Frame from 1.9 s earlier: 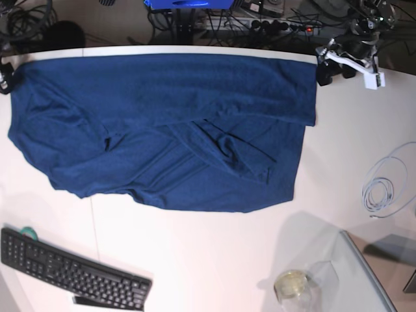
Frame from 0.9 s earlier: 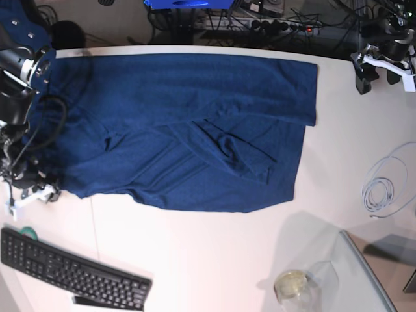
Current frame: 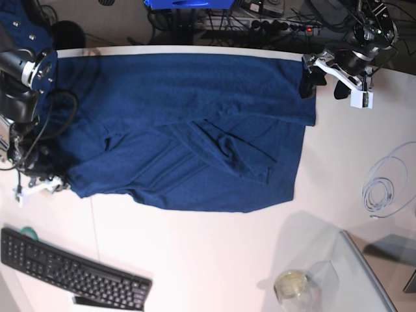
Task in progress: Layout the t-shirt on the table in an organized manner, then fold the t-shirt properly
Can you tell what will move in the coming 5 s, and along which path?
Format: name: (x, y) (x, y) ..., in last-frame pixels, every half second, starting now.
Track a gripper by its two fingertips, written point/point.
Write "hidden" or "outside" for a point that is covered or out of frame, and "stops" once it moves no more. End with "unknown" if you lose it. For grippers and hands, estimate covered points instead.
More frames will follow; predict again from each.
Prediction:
blue t-shirt: (168, 128) (167, 128) (166, 129) (169, 128) (171, 127) (171, 127) (171, 127) (165, 133) (157, 141) stops
robot's left gripper: (333, 96)/(303, 95) (333, 95)/(303, 94) (331, 93)/(301, 91) (331, 93)/(301, 91) (331, 93)/(301, 92) (332, 92)/(302, 91) (331, 93)/(302, 91) (328, 86)/(300, 86) (312, 103)/(282, 100) (255, 97)/(225, 87) (272, 93)/(244, 85)
robot's right gripper: (59, 191)/(47, 183) (42, 199)/(42, 199) (38, 210)/(38, 210) (64, 162)/(63, 162) (76, 156)/(58, 151) (60, 193)/(46, 183) (61, 177)/(58, 175) (40, 200)/(40, 200) (31, 208)/(31, 208) stops

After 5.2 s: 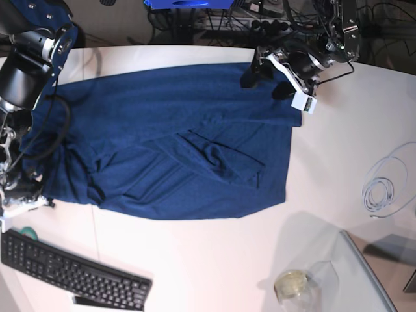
blue t-shirt: (159, 142) (164, 139) (170, 136) (173, 135) (174, 135) (177, 134) stops
robot's left gripper: (275, 93)/(247, 84) (282, 90)/(255, 81) (298, 92)/(271, 84) (303, 91)/(276, 84) (310, 91)/(283, 83) stops
robot's right gripper: (34, 208)/(33, 208) (24, 221)/(23, 221) (28, 224)/(28, 223) (36, 227)/(35, 227) (31, 236)/(31, 235) (21, 259)/(21, 259) (62, 238)/(58, 237) (64, 209)/(49, 201) (57, 209)/(56, 209) (44, 262)/(43, 261) (80, 231)/(72, 228)

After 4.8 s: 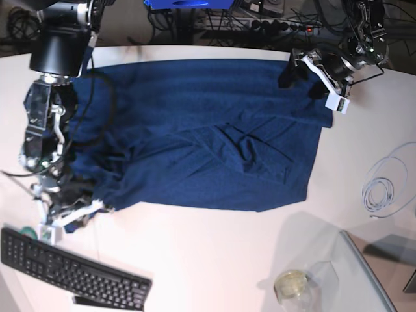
robot's right gripper: (79, 229)/(78, 229) (67, 226)/(45, 213) (57, 199)/(56, 198) (81, 216)/(80, 216) (114, 187)/(99, 183) (106, 202)/(89, 198) (92, 195)/(91, 195) (74, 226)/(73, 226) (52, 253)/(51, 252) (48, 262)/(47, 262) (123, 224)/(122, 224)

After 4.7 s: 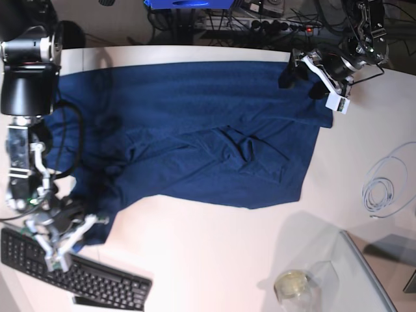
robot's left gripper: (311, 92)/(283, 84) (311, 92)/(283, 84) (311, 92)/(284, 84) (311, 91)/(283, 83) (310, 91)/(283, 83) (311, 91)/(283, 82) (311, 91)/(284, 83) (311, 91)/(284, 82) (312, 91)/(284, 79) (332, 94)/(303, 84) (333, 90)/(303, 81)
robot's right gripper: (78, 247)/(77, 247) (152, 200)/(149, 201) (91, 217)/(74, 213) (90, 199)/(75, 195) (81, 200)/(80, 200) (65, 236)/(64, 235) (54, 280)/(53, 279) outside outside (63, 310)/(61, 310) outside

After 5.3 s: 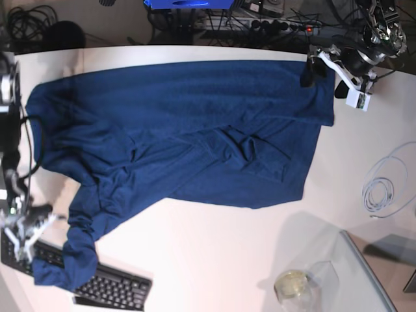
blue t-shirt: (169, 140) (168, 140) (168, 140) (167, 140) (166, 141) (166, 141) (166, 141) (167, 140) (167, 139) (165, 138) (163, 134)
robot's left gripper: (333, 95)/(303, 85) (317, 104)/(287, 96) (312, 91)/(284, 85) (315, 94)/(286, 85) (322, 152)/(293, 147) (298, 162)/(270, 157) (312, 156)/(283, 151) (317, 160)/(288, 154) (316, 109)/(284, 99) (313, 86)/(283, 78) (320, 84)/(289, 73)
robot's right gripper: (41, 240)/(39, 240) (54, 178)/(53, 178) (34, 164)/(34, 164) (21, 167)/(21, 167) (47, 183)/(47, 183) (47, 178)/(46, 178) (34, 167)/(34, 167) (34, 170)/(34, 170) (33, 128)/(33, 128) (39, 100)/(39, 100) (35, 90)/(35, 90)

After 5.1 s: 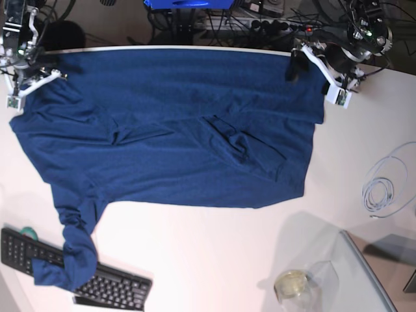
robot's left gripper: (320, 93)/(288, 81) (307, 83)/(276, 75) (335, 84)/(303, 77) (358, 61)/(328, 61) (355, 57)/(326, 58) (356, 55)/(326, 55) (355, 53)/(326, 54) (355, 55)/(326, 56) stops
robot's right gripper: (35, 90)/(35, 90) (30, 110)/(29, 110) (29, 200)/(20, 194) (43, 225)/(28, 214) (47, 204)/(32, 194) (56, 195)/(43, 187) (51, 190)/(51, 190) (44, 205)/(44, 205) stops

